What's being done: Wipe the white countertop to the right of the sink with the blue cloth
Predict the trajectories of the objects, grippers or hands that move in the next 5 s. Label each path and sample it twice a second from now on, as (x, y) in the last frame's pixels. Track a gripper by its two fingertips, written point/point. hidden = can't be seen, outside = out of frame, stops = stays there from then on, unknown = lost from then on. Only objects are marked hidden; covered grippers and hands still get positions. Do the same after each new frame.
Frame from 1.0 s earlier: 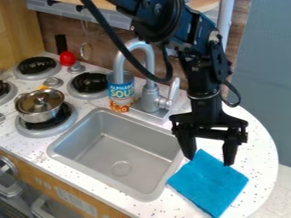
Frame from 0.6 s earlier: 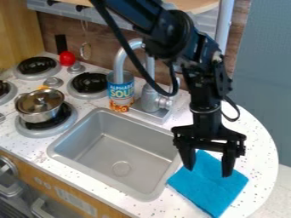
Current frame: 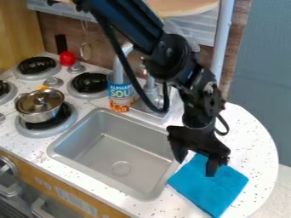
blue cloth: (208, 183) (209, 181) (215, 176) (220, 171) (231, 159) (238, 149) (223, 156) (209, 164) (201, 177) (212, 177) (225, 163)
black robot gripper: (180, 162)/(210, 177) (193, 164)/(221, 181) (195, 168)/(222, 184) (197, 172)/(224, 188) (209, 162)/(236, 176) (217, 153)/(244, 165) (202, 162)/(230, 173) (187, 171)/(215, 182) (178, 185)/(207, 198) (190, 183)/(218, 196) (204, 170)/(232, 180)

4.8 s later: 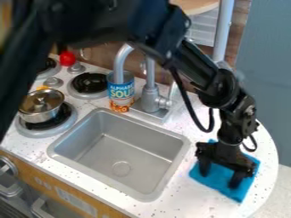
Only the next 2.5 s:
blue cloth: (225, 170) (224, 154) (218, 139) (206, 131) (194, 146) (187, 157)
black robot gripper: (204, 176)/(232, 188) (205, 160)/(233, 169) (201, 146)/(227, 152) (189, 137)/(214, 143) (174, 153)/(202, 160) (167, 165)/(196, 173)

